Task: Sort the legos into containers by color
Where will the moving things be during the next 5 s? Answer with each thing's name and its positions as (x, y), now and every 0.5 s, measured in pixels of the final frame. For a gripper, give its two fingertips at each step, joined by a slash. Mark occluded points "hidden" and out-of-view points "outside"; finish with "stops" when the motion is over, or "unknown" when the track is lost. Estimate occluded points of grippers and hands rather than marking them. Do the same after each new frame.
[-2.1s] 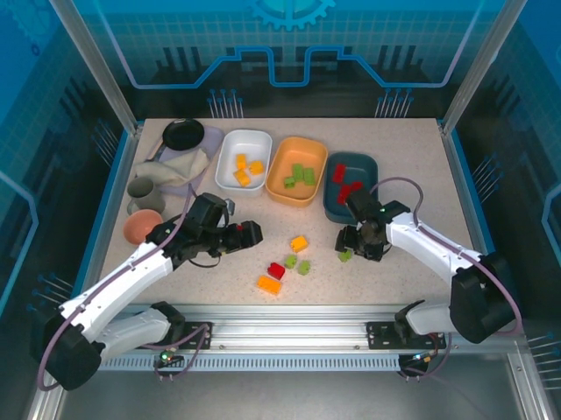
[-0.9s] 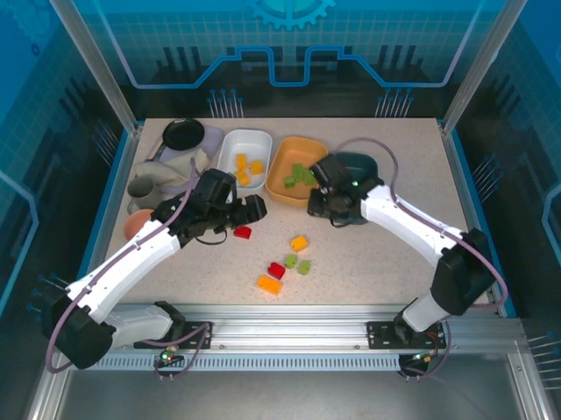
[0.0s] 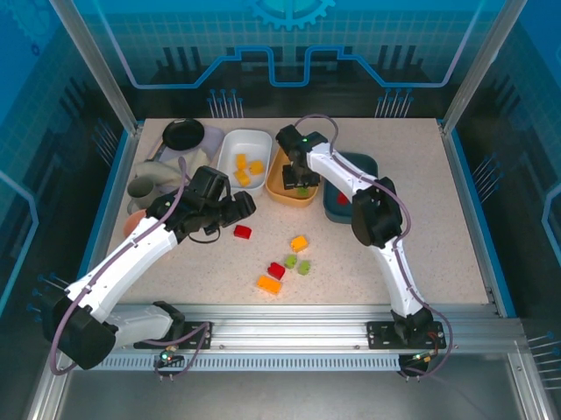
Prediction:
red lego brick: (243, 232) (243, 232) (243, 232) hidden hidden (358, 202) (358, 210) (359, 209) (359, 209) hidden hidden
small orange lego brick: (299, 243) (299, 243) (299, 243) (299, 243) (299, 243) (299, 243) (299, 243) (298, 244) (297, 245) (264, 183) (258, 162)
robot's left gripper: (224, 220)/(249, 207) (198, 236)/(219, 215) (189, 257)/(204, 231) (191, 257)/(205, 231) (224, 237)/(243, 217) (277, 220)/(301, 211) (286, 235)/(311, 235) (291, 238)/(313, 248) (293, 242)/(302, 247) (261, 182)/(270, 181) (249, 152)/(257, 147)
robot's right gripper: (291, 187)/(306, 185) (244, 221)/(264, 203) (237, 240)/(253, 221) (242, 235)/(247, 228) (287, 201)/(295, 197) (354, 199)/(363, 201) (348, 204)/(366, 208) (355, 202)/(379, 209) (364, 232)/(387, 241) (318, 223)/(340, 220) (290, 204)/(314, 197)

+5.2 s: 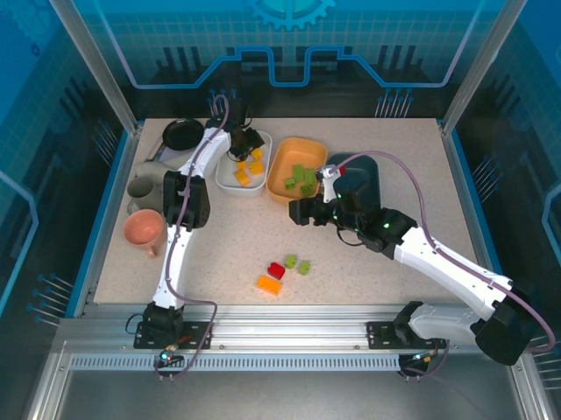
green lego brick: (303, 267) hidden hidden hidden hidden hidden hidden (297, 157) hidden hidden (297, 156)
long orange lego brick: (269, 284) (269, 284) (269, 284) (269, 284) (269, 284) (269, 284) (269, 284) (269, 284) (268, 276) (266, 254) (264, 232)
red lego brick: (276, 270) (276, 270) (276, 270) (276, 270) (276, 270) (276, 270) (276, 270) (276, 270) (279, 271) (285, 272) (291, 273)
robot's left gripper: (249, 154)/(259, 146) (245, 151)/(260, 138) (242, 212)/(260, 199) (230, 249)/(248, 235) (231, 250)/(249, 236) (235, 240)/(250, 223) (237, 230)/(250, 209) (236, 279)/(247, 254) (259, 291)/(270, 270) (273, 286)/(280, 275) (265, 250)/(271, 241)
robot's right gripper: (292, 204)/(317, 197) (300, 232)/(321, 219) (299, 272)/(315, 253) (301, 275)/(311, 264) (300, 254)/(307, 247) (297, 158)/(305, 157) (290, 159)/(303, 161) (281, 162)/(298, 161) (296, 245)/(312, 235) (310, 251)/(327, 241) (313, 241)/(330, 234)

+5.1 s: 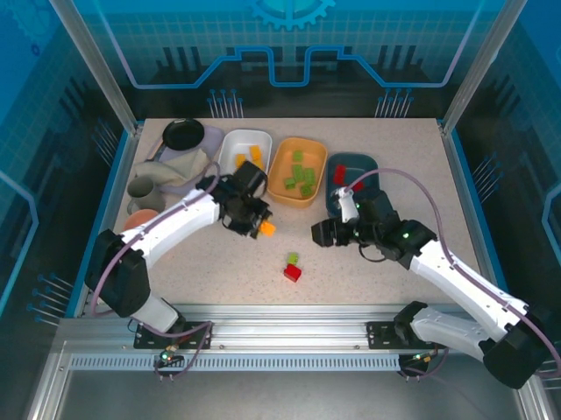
long orange lego brick: (264, 228) (240, 178) (231, 174) (231, 181) (231, 181) (231, 181) (231, 181) hidden hidden hidden hidden
red lego brick: (292, 273) (292, 273) (292, 273) (292, 273) (292, 273) hidden hidden hidden (360, 171) stops
robot's left gripper: (260, 232)/(266, 223) (230, 172)/(236, 165) (227, 174)/(235, 169) (224, 182)/(237, 175) (227, 169)/(248, 158) (228, 246)/(249, 232) (222, 260)/(240, 242) (250, 233)/(270, 218) (282, 205)/(302, 193) (285, 204)/(305, 193) (276, 242)/(298, 226)
robot's right gripper: (313, 231)/(330, 226) (290, 184)/(309, 184) (286, 183)/(305, 184) (292, 206)/(313, 204) (288, 253)/(307, 239) (291, 286)/(304, 267) (291, 279)/(296, 271) (328, 198)/(337, 195) (357, 165)/(366, 165) (350, 171)/(368, 173) (326, 182)/(350, 180)

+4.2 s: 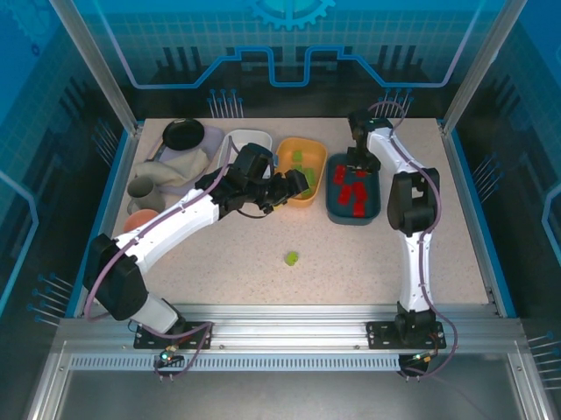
green lego brick: (291, 258) (291, 258) (292, 258) (292, 257) (294, 229) (303, 169) (313, 163) stops
robot's left gripper: (286, 201)/(306, 188) (279, 215)/(302, 204) (277, 255)/(298, 238) (286, 267)/(299, 255) (289, 239)/(297, 233) (303, 159)/(309, 153) (306, 162)/(318, 150) (295, 155)/(311, 139) (214, 217)/(245, 207) (163, 231)/(196, 228) (172, 213)/(202, 209)
robot's right gripper: (356, 171)/(365, 172) (348, 166)/(367, 168) (325, 225)/(348, 220) (331, 240)/(354, 235) (328, 234)/(351, 230) (327, 197)/(351, 196) (337, 197)/(361, 198) (340, 202)/(364, 203) (352, 219)/(384, 217) (369, 223)/(402, 221) (365, 204)/(396, 201)

